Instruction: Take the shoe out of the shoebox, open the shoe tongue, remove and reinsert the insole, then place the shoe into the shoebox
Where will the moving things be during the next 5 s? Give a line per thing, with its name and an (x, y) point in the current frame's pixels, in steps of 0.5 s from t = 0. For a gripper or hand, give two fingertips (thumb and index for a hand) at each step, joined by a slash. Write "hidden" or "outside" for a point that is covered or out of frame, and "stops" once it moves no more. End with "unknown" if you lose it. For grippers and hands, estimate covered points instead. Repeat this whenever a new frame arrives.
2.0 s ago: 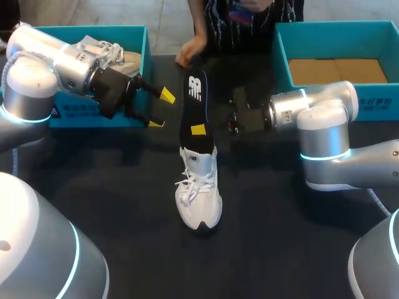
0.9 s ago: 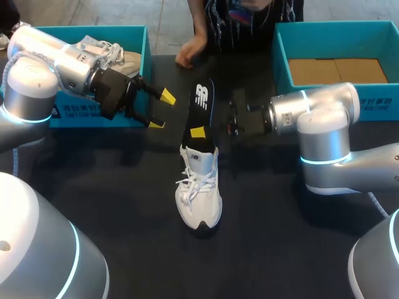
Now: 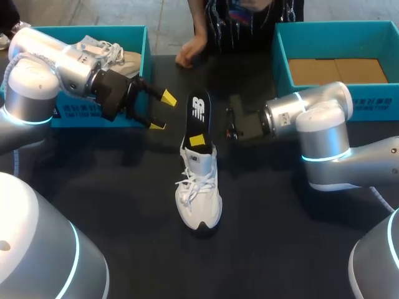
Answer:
black insole: (198, 141) (199, 142) (199, 143) (197, 147) (197, 154) (197, 157) (197, 160) (198, 164) (198, 167) (199, 171) (199, 173)
hand on the left: (190, 64)/(186, 67) (190, 64)/(186, 67) (190, 64)/(186, 67) (190, 64)/(186, 67) (190, 63)/(186, 67) (189, 61)/(187, 66) (188, 59)/(188, 66) (196, 38)/(200, 46) outside outside outside
robot's right gripper: (191, 142)/(191, 142) (191, 138)/(192, 137) (197, 133)/(197, 133) (194, 139)/(194, 139) (194, 146)/(194, 146) (194, 135)/(195, 134) (195, 137)/(195, 137) (192, 147)/(192, 147) (193, 137)/(194, 136) (196, 137)/(197, 137) (193, 149)/(194, 149)

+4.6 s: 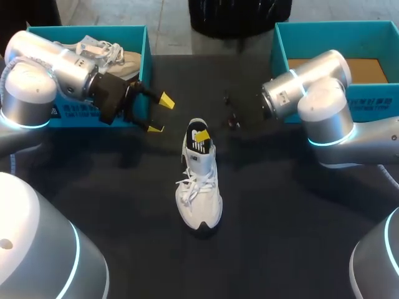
robot's left gripper: (172, 107)/(163, 128) (173, 109)/(163, 129) (172, 108)/(163, 129) (174, 109)/(164, 130) (173, 109)/(164, 129) (173, 109)/(164, 130) (174, 109)/(165, 130) (173, 107)/(163, 128) (166, 99)/(156, 120) (148, 86)/(137, 109) (138, 79)/(126, 101)
robot's right gripper: (196, 139)/(197, 138) (193, 151)/(193, 151) (193, 144)/(194, 143) (196, 136)/(198, 134) (199, 133)/(199, 133) (193, 131)/(194, 130) (192, 125)/(193, 124) (194, 115)/(194, 114) (197, 119)/(197, 119) (199, 119)/(199, 119) (197, 122)/(197, 122)

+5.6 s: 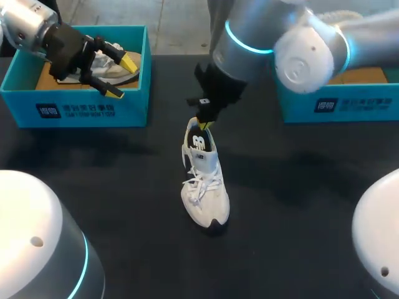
robot's left gripper: (134, 72)/(123, 95) (130, 68)/(118, 91) (130, 68)/(119, 91) (124, 70)/(113, 93) (120, 69)/(108, 92) (115, 66)/(103, 90) stops
robot's right gripper: (200, 127)/(200, 127) (201, 126)/(201, 126) (199, 126)/(199, 126) (200, 141)/(200, 141) (204, 152)/(204, 152) (207, 160)/(207, 160) (207, 157)/(207, 157) (207, 150)/(207, 150) (203, 149)/(203, 149) (203, 150)/(203, 150) (203, 152)/(203, 152)

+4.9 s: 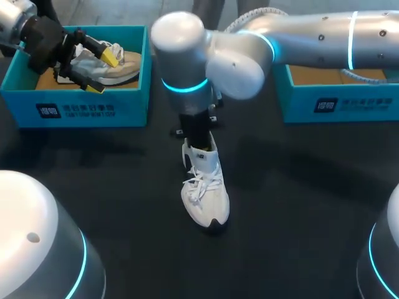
robot's right gripper: (202, 153)/(202, 153) (203, 152)/(203, 152) (202, 157)/(203, 157) (188, 158)/(212, 155) (187, 159)/(219, 155) (186, 160)/(219, 156) (182, 166)/(216, 163) (193, 171)/(206, 171) (198, 160)/(209, 159) (193, 156)/(205, 154) (201, 153)/(211, 151)

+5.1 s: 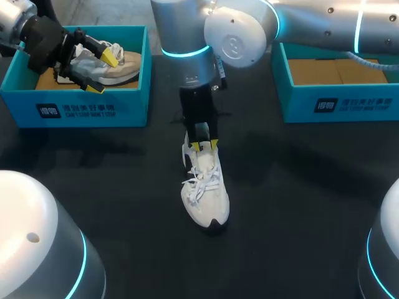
white sneaker: (204, 176) (204, 176) (204, 176) (204, 176) (204, 176) (204, 176) (204, 176) (204, 176) (204, 176) (203, 160) (201, 134)
black insole: (204, 181) (204, 181) (204, 181) (204, 181) (204, 181) (204, 181) (204, 181) (204, 181) (204, 181) (203, 165) (201, 140)
robot's right gripper: (200, 151)/(211, 149) (199, 150)/(212, 147) (187, 129)/(197, 124) (189, 125)/(189, 125) (194, 119)/(194, 119) (196, 117)/(199, 107) (195, 128)/(196, 110) (199, 135)/(200, 114) (200, 136)/(201, 123) (200, 127)/(201, 124) (204, 96)/(204, 93)

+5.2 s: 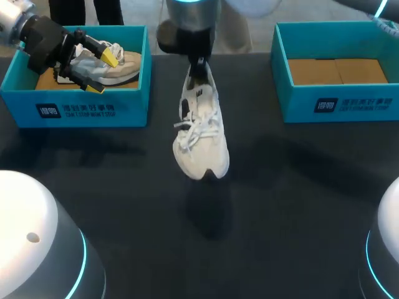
white sneaker: (201, 123) (208, 119) (236, 106) (266, 91) (288, 83) (310, 78) (324, 75) (328, 73) (340, 67) (350, 61) (349, 60)
black insole: (201, 130) (208, 125) (236, 113) (265, 97) (287, 89) (309, 84) (323, 81) (327, 80) (340, 73) (349, 68) (348, 66)
robot's right gripper: (202, 81)/(203, 77) (204, 74)/(205, 71) (233, 61)/(234, 58) (261, 48)/(261, 45) (264, 49)/(264, 45) (307, 35)/(307, 32) (320, 32)/(320, 29) (326, 32)/(327, 29) (357, 30)/(358, 26) (357, 22)/(358, 18) (358, 21)/(359, 18)

